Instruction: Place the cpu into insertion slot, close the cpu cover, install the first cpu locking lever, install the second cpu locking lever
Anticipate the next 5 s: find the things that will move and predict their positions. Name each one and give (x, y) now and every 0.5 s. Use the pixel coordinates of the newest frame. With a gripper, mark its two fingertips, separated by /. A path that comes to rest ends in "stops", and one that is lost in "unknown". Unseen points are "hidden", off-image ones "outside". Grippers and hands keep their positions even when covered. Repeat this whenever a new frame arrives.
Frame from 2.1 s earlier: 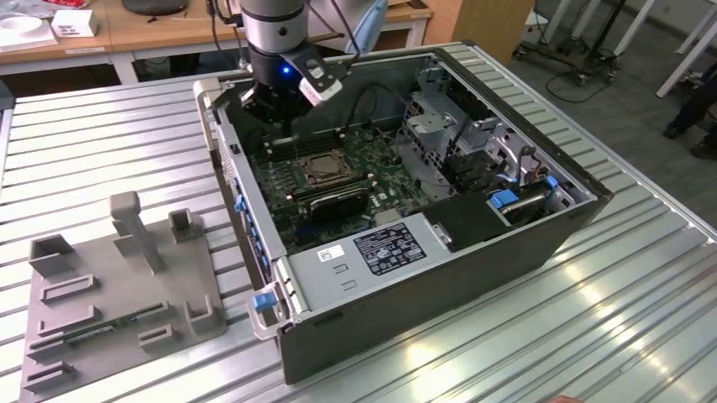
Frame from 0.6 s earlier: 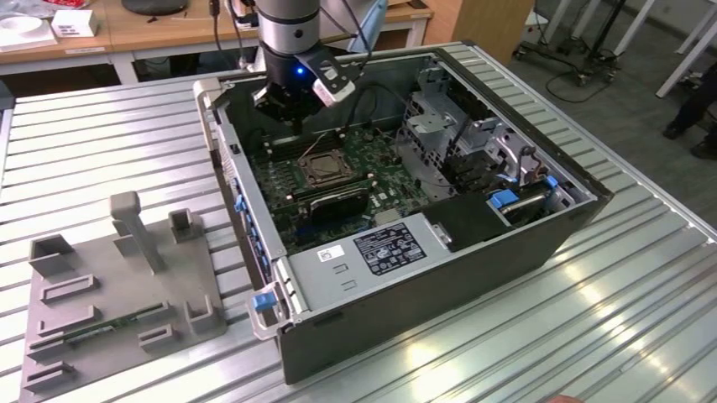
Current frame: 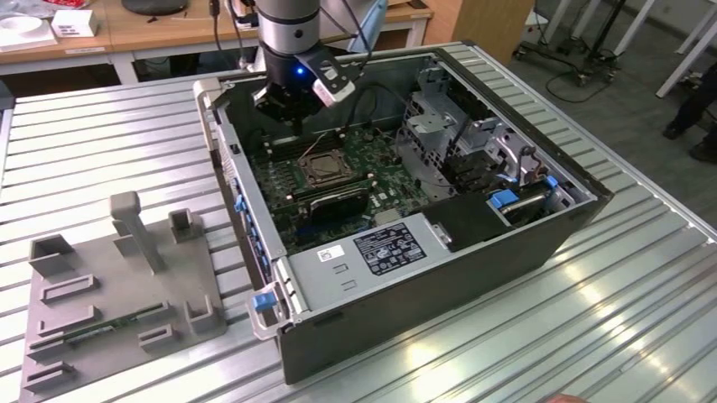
gripper: (299, 135)/(299, 135) (302, 136)/(302, 136) (307, 136)/(307, 136) (311, 137)/(311, 137) stops

